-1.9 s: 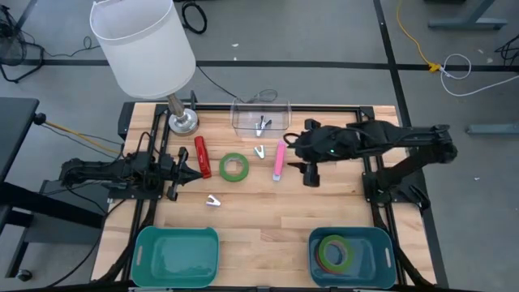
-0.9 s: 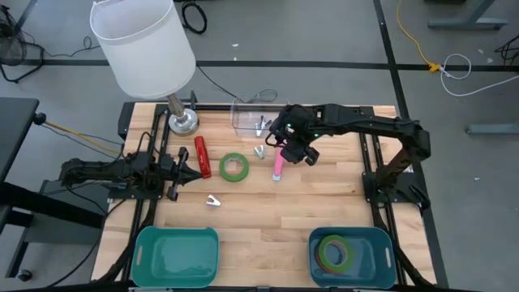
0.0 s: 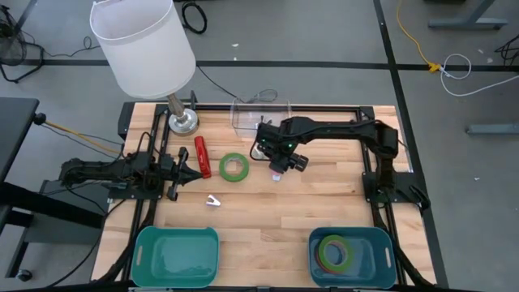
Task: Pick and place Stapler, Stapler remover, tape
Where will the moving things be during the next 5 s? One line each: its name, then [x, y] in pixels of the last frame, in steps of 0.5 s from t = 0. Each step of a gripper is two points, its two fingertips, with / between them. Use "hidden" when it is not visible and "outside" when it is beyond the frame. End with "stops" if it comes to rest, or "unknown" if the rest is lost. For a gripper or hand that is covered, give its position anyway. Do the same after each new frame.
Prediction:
pink and white stapler: [279, 161] [279, 161] [279, 161] [278, 160] [274, 159] [265, 157] [258, 150] [254, 149] [252, 148] stops
robot's left gripper: [203, 176]/[203, 176] [203, 176]/[203, 176] [203, 176]/[203, 176] [203, 176]/[203, 176] [203, 176]/[203, 176] [203, 176]/[203, 176] [203, 176]/[203, 176] [203, 176]/[203, 176] [203, 176]/[203, 176] [196, 170]/[196, 170] [192, 155]/[191, 160]
robot's right gripper: [284, 167]/[273, 162] [285, 171]/[274, 165] [288, 171]/[279, 167] [284, 170]/[278, 167] [277, 168]/[272, 164] [266, 165]/[261, 159] [256, 157]/[254, 149] [251, 154]/[249, 145] [247, 155]/[245, 146] stops

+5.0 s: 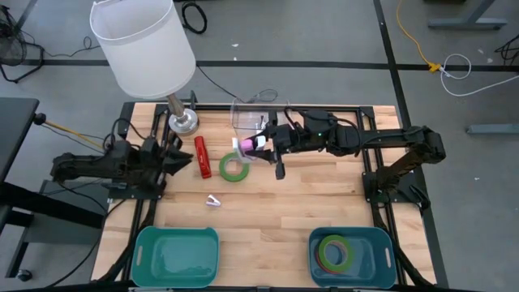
robot's left gripper: [192, 155]/[191, 160] [213, 147]/[210, 160] [234, 148]/[232, 164] [240, 145]/[239, 162] [236, 142]/[236, 159] [237, 141]/[237, 158] [240, 141]/[240, 161] [253, 142]/[253, 161] [254, 149]/[254, 161] stops

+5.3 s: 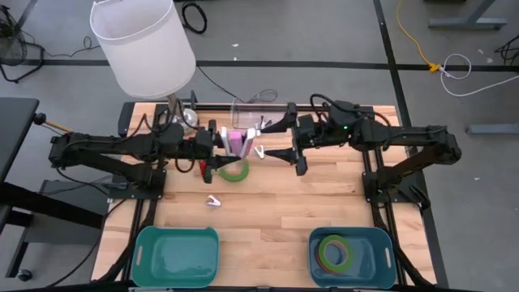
pink and white stapler: [237, 144] [223, 175] [204, 207] [181, 238] [181, 253] [185, 252] [186, 251] [186, 248] stops
robot's left gripper: [241, 147]/[240, 158] [229, 167]/[225, 178] [198, 219]/[189, 227] [167, 240]/[158, 247] [168, 251]/[161, 260] [170, 252]/[167, 261] [171, 248]/[168, 259] [166, 247]/[161, 265] [168, 228]/[165, 245] [185, 207]/[186, 223] [194, 194]/[193, 210]

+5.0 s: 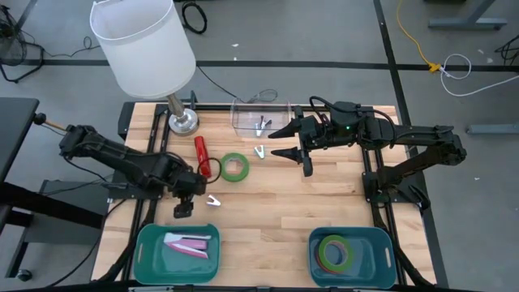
robot's left gripper: [194, 194]/[193, 210] [204, 170]/[197, 185] [209, 153]/[207, 168] [203, 141]/[208, 155] [196, 142]/[210, 144] [196, 147]/[210, 148] [198, 154]/[212, 156] [199, 155]/[211, 155] [201, 154]/[209, 154] [199, 154]/[207, 155] [196, 152]/[203, 154]

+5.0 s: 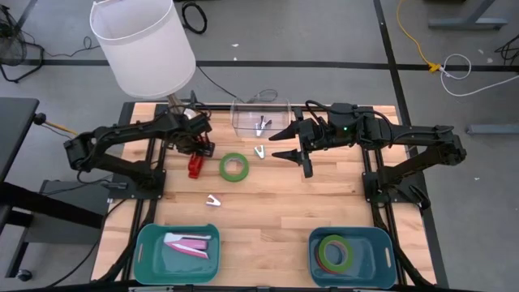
red stapler: [198, 157] [201, 157] [202, 157] [213, 163] [221, 179] [208, 207] [183, 239] [179, 247] [175, 255] [180, 262] [181, 263]
robot's left gripper: [196, 152]/[203, 154] [198, 152]/[204, 154] [197, 151]/[202, 153] [210, 158]/[212, 161] [219, 166]/[218, 169] [203, 204]/[199, 207] [182, 231]/[179, 234] [175, 241]/[172, 246] [173, 253]/[171, 261] [181, 258]/[177, 266] [181, 260]/[176, 271]

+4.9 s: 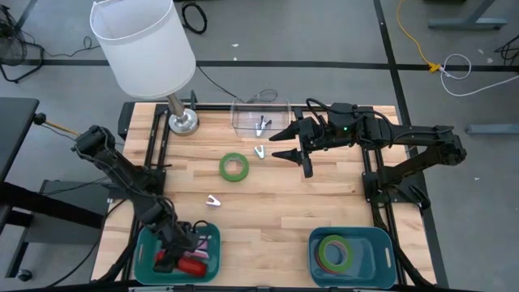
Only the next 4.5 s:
robot's left gripper: [181, 260]/[176, 270] [174, 262]/[166, 276] [176, 253]/[172, 264] [188, 234]/[184, 244] [203, 209]/[201, 221] [210, 199]/[206, 210] [217, 190]/[212, 202] [218, 186]/[212, 203] [218, 194]/[211, 211] [216, 195]/[210, 211]
robot's right gripper: [271, 155]/[269, 140] [271, 155]/[269, 140] [271, 155]/[269, 140] [271, 155]/[269, 140] [275, 154]/[273, 140] [292, 150]/[292, 143] [299, 150]/[299, 144] [299, 150]/[299, 144] [299, 150]/[299, 144] [294, 153]/[294, 146]

